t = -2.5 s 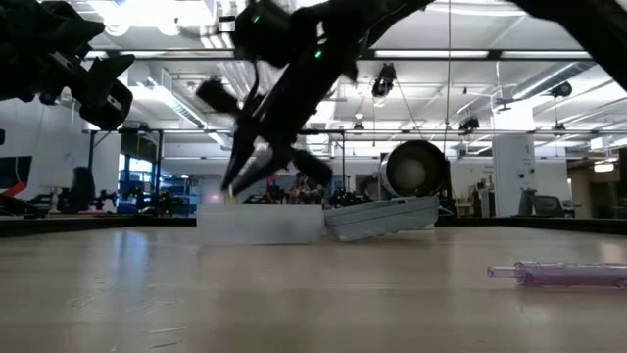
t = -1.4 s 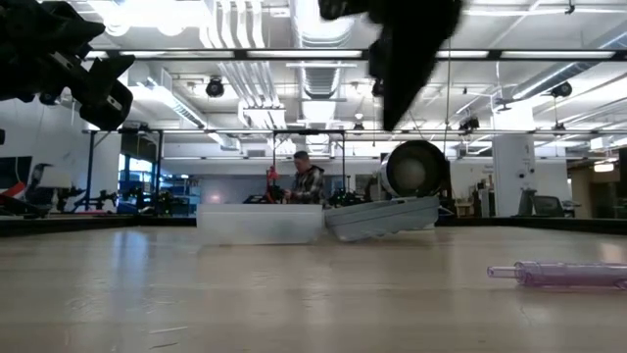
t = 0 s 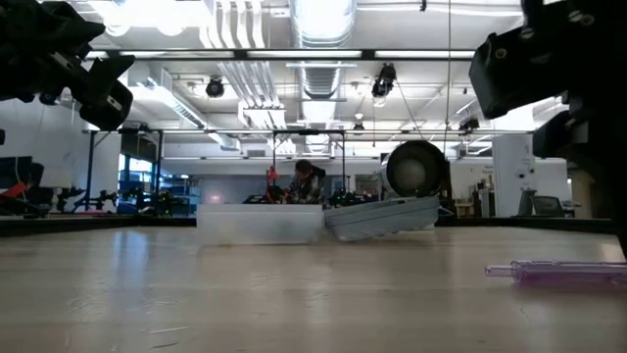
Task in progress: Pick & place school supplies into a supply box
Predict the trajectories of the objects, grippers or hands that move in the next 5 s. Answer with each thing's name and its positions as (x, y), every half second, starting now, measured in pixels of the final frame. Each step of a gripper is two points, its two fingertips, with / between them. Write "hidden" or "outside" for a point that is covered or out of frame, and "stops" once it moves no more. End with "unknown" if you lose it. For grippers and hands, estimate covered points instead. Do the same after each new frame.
purple translucent pen: (560, 274) (406, 193) (293, 162) (263, 189) hidden hidden hidden hidden hidden hidden hidden
translucent supply box with hinged lid: (315, 222) (315, 222) (315, 222) (315, 222) (315, 222) (315, 222) (315, 222) (315, 222) (315, 222) (315, 222) (297, 222)
robot's left gripper: (126, 61)/(101, 36) (126, 60)/(101, 36) (126, 60)/(101, 36) (126, 61)/(101, 36) (128, 69)/(104, 45) (141, 84)/(120, 65) outside (169, 56)/(162, 29) (143, 178)/(143, 169) (149, 220)/(150, 216) (167, 233)/(169, 229)
robot's right gripper: outside (475, 253)/(475, 253) (272, 148)/(273, 149) (241, 188)/(247, 191) (231, 134)/(254, 143) (329, 129)/(348, 128) (460, 113)/(487, 109) (495, 164)/(531, 170) (485, 203)/(512, 211) (443, 229)/(462, 236) (400, 222)/(414, 230)

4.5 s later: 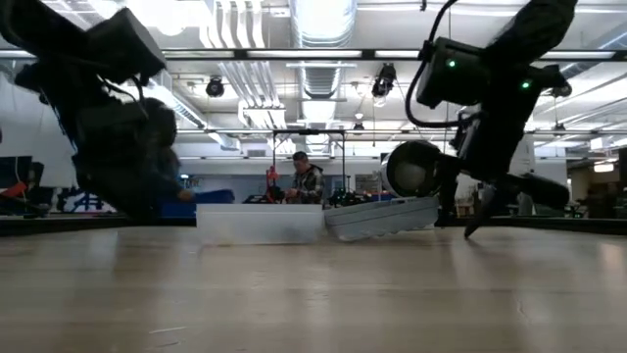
translucent supply box with hinged lid: (315, 222) (297, 222) (274, 203) (284, 210) (294, 217) (300, 221) (288, 221) (263, 204) (250, 202) (244, 212) (238, 213)
robot's left gripper: (149, 220)/(150, 216) (167, 233)/(169, 229) (172, 231)/(174, 226) (193, 217)/(195, 212) (181, 221)/(184, 216) (181, 221)/(183, 216) (179, 223)/(181, 218) (174, 226)/(176, 221) (183, 221)/(186, 217) (148, 219)/(150, 216) (171, 203)/(175, 198)
robot's right gripper: (443, 229)/(462, 236) (400, 222)/(414, 230) (351, 155)/(362, 164) (280, 119)/(290, 128) (406, 147)/(417, 148) (429, 218)/(442, 221) (383, 231)/(394, 236) (329, 170)/(338, 176) (285, 158)/(295, 165) (248, 130)/(256, 137) (222, 184)/(232, 192)

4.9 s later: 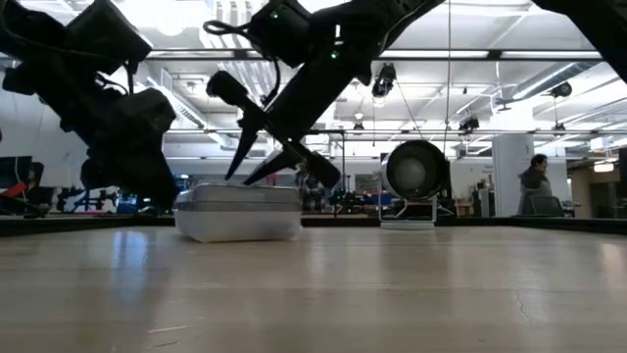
robot's left gripper: (174, 198)/(178, 193) (162, 214)/(169, 206) (161, 215)/(168, 207) (183, 223)/(190, 215) (182, 200)/(188, 191) (184, 211)/(191, 204) (182, 223)/(188, 216) (182, 205)/(188, 197) (190, 95)/(191, 84) (157, 7)/outside (143, 26)/(135, 13)
robot's right gripper: (227, 180)/(236, 188) (227, 180)/(236, 187) (225, 180)/(234, 187) (221, 178)/(230, 186) (224, 180)/(233, 187) (225, 181)/(233, 188) (225, 182)/(234, 188) (235, 136)/(244, 142) outside outside (411, 12)/(409, 23)

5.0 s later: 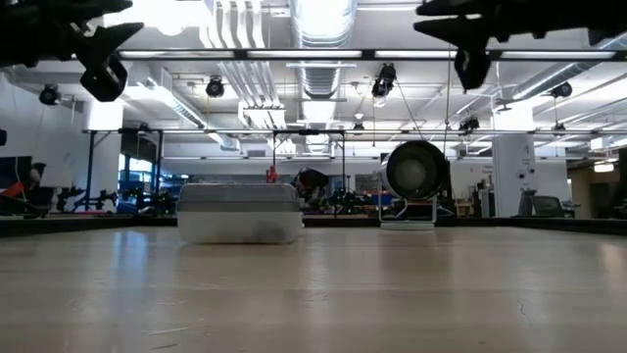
robot's left gripper: (143, 26)/(135, 13) (146, 34)/(139, 22) (146, 34)/(140, 22) (148, 45)/(142, 33) (152, 68)/(147, 57) (151, 87)/(145, 76) (154, 106)/(149, 96) (155, 135)/(151, 126) (153, 160)/(149, 153) (150, 173)/(147, 166) (150, 173)/(147, 166)
robot's right gripper: (411, 12)/(409, 23) (446, 46)/(444, 56) (471, 30)/(466, 39) (479, 52)/(475, 60) (484, 49)/(479, 57) (510, 3)/(504, 12) outside/(512, 3) stops

